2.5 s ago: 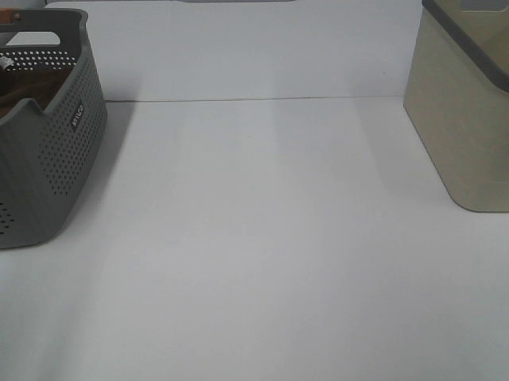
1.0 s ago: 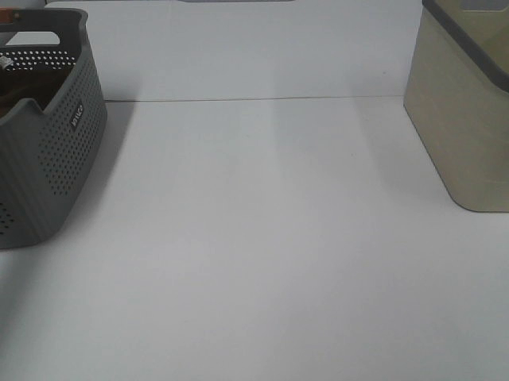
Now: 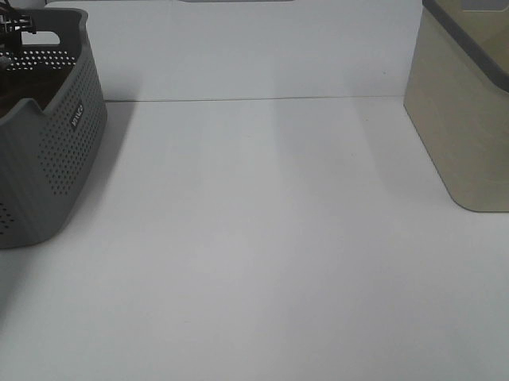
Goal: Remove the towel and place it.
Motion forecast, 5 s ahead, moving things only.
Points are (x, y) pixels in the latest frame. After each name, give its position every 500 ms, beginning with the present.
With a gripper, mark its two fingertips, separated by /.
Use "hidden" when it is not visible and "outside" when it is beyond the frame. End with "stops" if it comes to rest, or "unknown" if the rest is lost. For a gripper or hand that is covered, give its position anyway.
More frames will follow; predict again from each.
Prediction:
brown towel: (22, 89) (22, 88) (22, 86) (24, 69) (62, 48) (113, 40) (176, 58) (206, 67) (210, 66) (214, 63) (227, 67)
left gripper: (0, 67)/(18, 60) (1, 59)/(13, 55) (2, 52)/(9, 50) (2, 25)/(6, 25) outside outside outside outside outside outside outside
right gripper: outside outside outside outside outside outside (438, 205)/(476, 167) (398, 171)/(433, 136) (331, 115)/(360, 85) (304, 100)/(332, 81) (313, 89)/(316, 83)

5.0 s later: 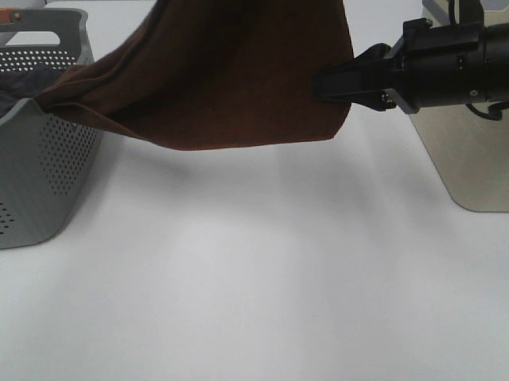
brown towel: (227, 67) (290, 68) (354, 75) (305, 77) (281, 59) (256, 32) (269, 52) (282, 78) (280, 134) (281, 216) (279, 266)
left gripper: outside outside outside outside outside outside outside outside (126, 113)/(132, 114) (104, 253)/(112, 254) (90, 345)/(98, 346)
right gripper: (313, 89)/(316, 83) (394, 89)/(393, 82) outside outside outside outside outside (406, 18)/(412, 19) (429, 119)/(436, 121) (467, 280)/(475, 283) (488, 375)/(496, 379)

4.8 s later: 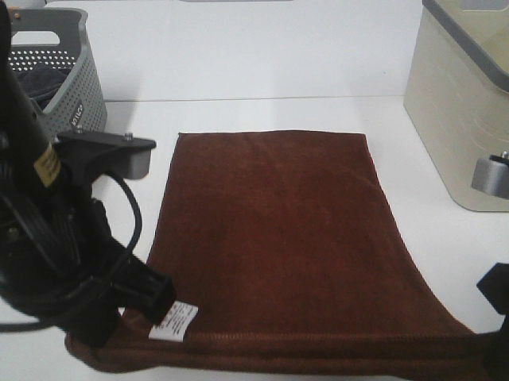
brown towel: (278, 262) (279, 271) (266, 271) stops
left gripper: (90, 345)/(98, 346) outside outside outside (101, 124)/(156, 126) (138, 111)/(182, 113) (161, 121)/(200, 123) (162, 130)/(200, 133) (163, 140)/(200, 143) (164, 146)/(198, 147) (173, 146)/(191, 145)
right gripper: (488, 375)/(496, 379) outside outside outside (411, 138)/(445, 139) (365, 125)/(392, 125) (364, 146)/(386, 145) (365, 151)/(379, 150) (366, 155)/(373, 155) stops

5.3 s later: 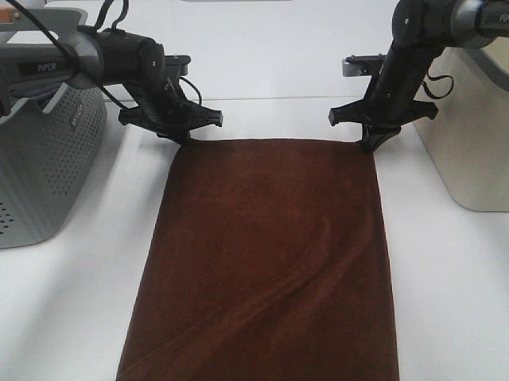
brown towel: (266, 271) (263, 254) (261, 237) (262, 241) (262, 244) stops
left gripper: (181, 144)/(185, 144) (178, 106)/(182, 106) (174, 69)/(179, 69) (181, 72)/(186, 73) (187, 75)/(193, 76) outside outside outside outside outside outside
right gripper: (365, 152)/(369, 152) (359, 118)/(363, 118) (353, 83)/(358, 84) (351, 82)/(361, 82) (348, 80)/(363, 79) outside outside outside (466, 17)/(507, 11) outside outside

